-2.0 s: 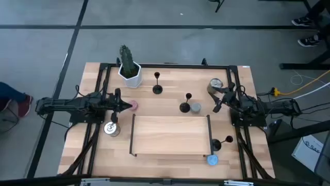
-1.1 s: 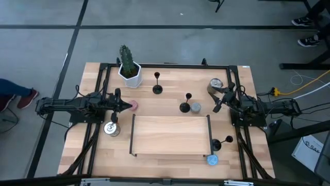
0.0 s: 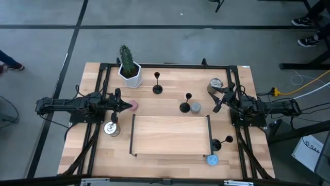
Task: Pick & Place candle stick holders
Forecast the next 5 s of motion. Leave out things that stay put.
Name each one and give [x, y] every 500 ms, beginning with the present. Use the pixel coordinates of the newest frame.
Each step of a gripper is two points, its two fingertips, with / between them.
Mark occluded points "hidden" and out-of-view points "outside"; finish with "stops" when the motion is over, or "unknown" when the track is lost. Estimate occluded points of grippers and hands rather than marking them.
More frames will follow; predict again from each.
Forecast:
robot's right gripper: [209, 92]/[212, 87] [209, 92]/[212, 87] [209, 92]/[212, 87] [211, 88]/[215, 83] [207, 86]/[211, 81] [201, 99]/[203, 93] [200, 105]/[201, 98] [200, 105]/[201, 98] [200, 105]/[201, 98] [197, 104]/[198, 97] [190, 100]/[191, 94]

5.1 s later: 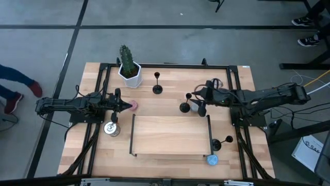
black candlestick holder: [186, 104] [186, 104] [186, 104] [186, 100] [189, 90] [189, 98] [196, 117] [201, 118] [204, 118] stops
robot's right gripper: [189, 99]/[191, 94] [189, 102]/[192, 95] [185, 100]/[187, 93] [185, 96]/[186, 93] [194, 86]/[195, 83] [199, 93]/[199, 89] [205, 110]/[204, 105] [206, 113]/[205, 109] [208, 114]/[207, 109] stops

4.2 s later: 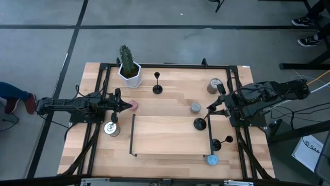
robot's right gripper: [208, 114]/[207, 109] [209, 115]/[206, 107] [211, 116]/[209, 108] [226, 125]/[221, 118] [234, 129]/[229, 122] [235, 130]/[231, 124] [233, 136]/[230, 130] [230, 141]/[226, 135] [229, 143]/[224, 136] [226, 145]/[221, 139] [224, 143]/[223, 142]

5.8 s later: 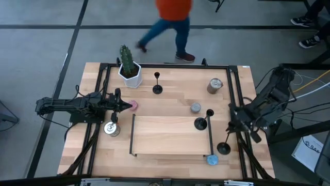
black candlestick holder: [226, 141] [225, 111] [217, 86] [202, 82] [184, 94] [179, 110] [176, 119] [174, 119] [172, 119] stops
robot's right gripper: [227, 133]/[227, 131] [229, 100]/[229, 99] [229, 76]/[229, 75] [212, 74]/[213, 72] [189, 90]/[189, 88] [178, 108]/[178, 105] [176, 114]/[176, 112] [172, 115]/[172, 113] [169, 115]/[169, 112] [169, 116]/[169, 112] [170, 118]/[170, 108]

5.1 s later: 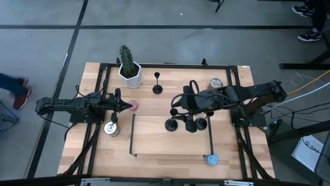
robot's right gripper: [172, 117]/[172, 107] [188, 111]/[187, 100] [217, 100]/[216, 90] [228, 91]/[231, 82] [226, 82]/[234, 77] [228, 82]/[235, 79] [227, 83]/[234, 82] [225, 82]/[233, 81] [220, 87]/[227, 84] [215, 80]/[220, 79] [214, 81]/[216, 80]

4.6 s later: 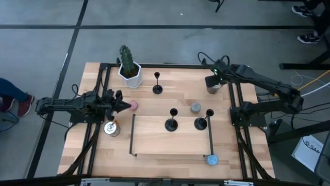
silver and orange drink can: [214, 86] [214, 86] [215, 86] [215, 90] [216, 93] [216, 97] [216, 102] stops
robot's right gripper: [214, 80]/[218, 79] [214, 82]/[216, 81] [216, 83]/[218, 83] [217, 88]/[219, 87] [221, 94]/[222, 94] [224, 105]/[225, 104] [220, 105]/[221, 104] [207, 99]/[208, 97] [219, 103]/[220, 102] [226, 105]/[227, 104] [204, 90]/[204, 89]

